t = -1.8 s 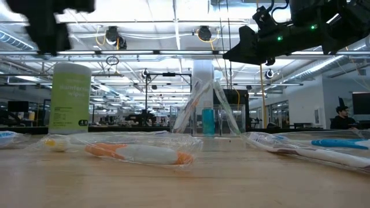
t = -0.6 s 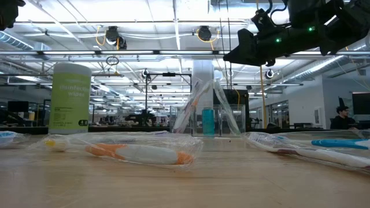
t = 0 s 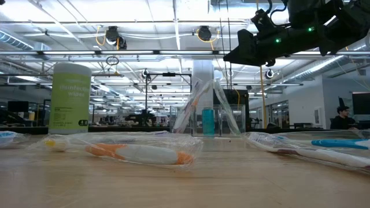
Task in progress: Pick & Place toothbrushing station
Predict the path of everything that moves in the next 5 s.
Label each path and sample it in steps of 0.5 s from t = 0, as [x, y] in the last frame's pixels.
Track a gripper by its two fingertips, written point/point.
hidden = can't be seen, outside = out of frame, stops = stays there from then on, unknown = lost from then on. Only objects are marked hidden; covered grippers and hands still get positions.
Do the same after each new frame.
small blue mouthwash bottle: hidden hidden hidden hidden [16, 94] [163, 47] [192, 80] [198, 96] [200, 110] [204, 118] [204, 118]
wrapped blue-bristled toothbrush: [9, 139] [9, 139] [9, 139] [9, 139] [18, 148] [29, 152] stops
wrapped orange and white toothbrush: [120, 151] [120, 151] [120, 151] [120, 151] [127, 151] stops
robot's left gripper: outside outside outside outside [12, 68]/[3, 59] [152, 36]/[150, 32] [192, 66]/[190, 66] [191, 88]/[188, 90] [192, 88]/[187, 90] [193, 87]/[189, 89] [173, 42]/[171, 39]
robot's right gripper: [225, 60]/[230, 62] [225, 60]/[230, 62] [225, 60]/[230, 62] [225, 60]/[230, 62] [224, 56]/[230, 59] [221, 53]/[226, 57] [224, 62]/[230, 64] [227, 70]/[233, 72] [227, 71]/[233, 72] [227, 71]/[233, 72] [220, 70]/[224, 73]

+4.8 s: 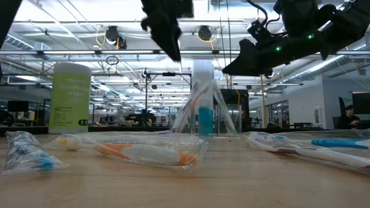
wrapped blue and white toothbrush: [327, 142] [327, 142] [327, 142] [327, 142] [327, 142] [324, 141] [321, 140] [317, 140] [236, 58] [220, 61] [221, 80]
robot's left gripper: [178, 62]/[175, 61] [160, 34]/[155, 29] [167, 59]/[164, 54] [167, 59]/[164, 55] [166, 61]/[162, 56] [165, 61]/[162, 57] [165, 61]/[162, 57] [163, 58]/[160, 55] [138, 11]/[130, 4] [136, 22]/[131, 16] [134, 27]/[128, 21]
robot's right gripper: [224, 73]/[228, 75] [223, 69]/[222, 76] [233, 69]/[232, 76] [259, 93]/[261, 98] [285, 120]/[287, 125] [291, 136]/[290, 138] [295, 147]/[295, 147] [281, 141]/[281, 141] [208, 35]/[208, 35] [207, 47]/[208, 47] [208, 71]/[208, 71]

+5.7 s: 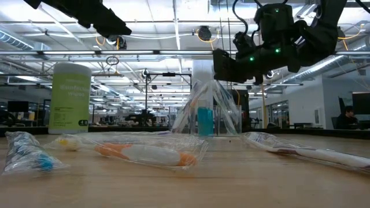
wrapped purple and white toothbrush: [123, 137] [123, 137] [123, 137] [123, 137] [123, 137] [123, 137] [123, 137] [124, 136] [135, 123] [157, 58] [162, 50]
robot's left gripper: [131, 33]/[125, 26] [131, 33]/[125, 26] [131, 33]/[125, 26] [122, 54]/[118, 45] [136, 72]/[134, 64] [148, 111]/[149, 108] [144, 138]/[147, 137] [147, 136]/[148, 136] [157, 127]/[157, 126] [172, 49]/[172, 48] [171, 39]/[172, 39]
robot's right gripper: [216, 80]/[217, 80] [216, 88]/[221, 90] [216, 65]/[224, 67] [219, 66]/[223, 68] [210, 51]/[213, 55] stops

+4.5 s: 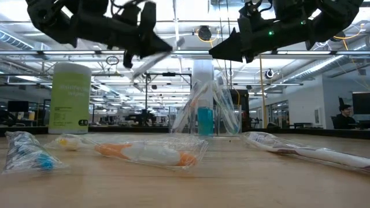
wrapped purple and white toothbrush: [157, 58] [162, 50] [191, 66] [188, 103] stops
robot's left gripper: [172, 49]/[172, 48] [171, 39]/[172, 39] [199, 53]/[199, 53] [201, 83]/[201, 83] [196, 92]/[196, 92] [195, 93]/[198, 93] [189, 71]/[197, 70] [180, 66]/[186, 63] [158, 75]/[160, 71] [158, 74]/[160, 70] [161, 72]/[163, 66]
robot's right gripper: [210, 53]/[213, 57] [210, 53]/[213, 57] [210, 53]/[213, 57] [211, 59]/[214, 62] [212, 62]/[215, 65] [212, 62]/[215, 65] [212, 63]/[215, 65] [212, 63]/[215, 66] [210, 42]/[210, 50] outside outside

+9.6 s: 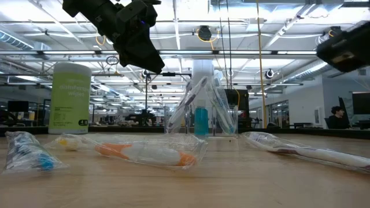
small blue mouthwash bottle: hidden hidden hidden hidden hidden hidden [243, 80] [220, 68] [218, 70] [215, 72] [212, 73]
robot's left gripper: [161, 72]/[163, 67] [161, 72]/[163, 67] [161, 72]/[163, 67] [160, 72]/[163, 67] [160, 72]/[163, 67] [167, 65]/[170, 58] [178, 48]/[181, 38] [201, 59]/[205, 46] [205, 65]/[208, 52] [200, 78]/[203, 59] [201, 77]/[206, 56]
robot's right gripper: outside outside outside outside outside [353, 116]/[317, 103] [245, 82]/[234, 66] [228, 72]/[219, 56] [223, 77]/[213, 62] [222, 77]/[213, 62] [215, 75]/[207, 60]

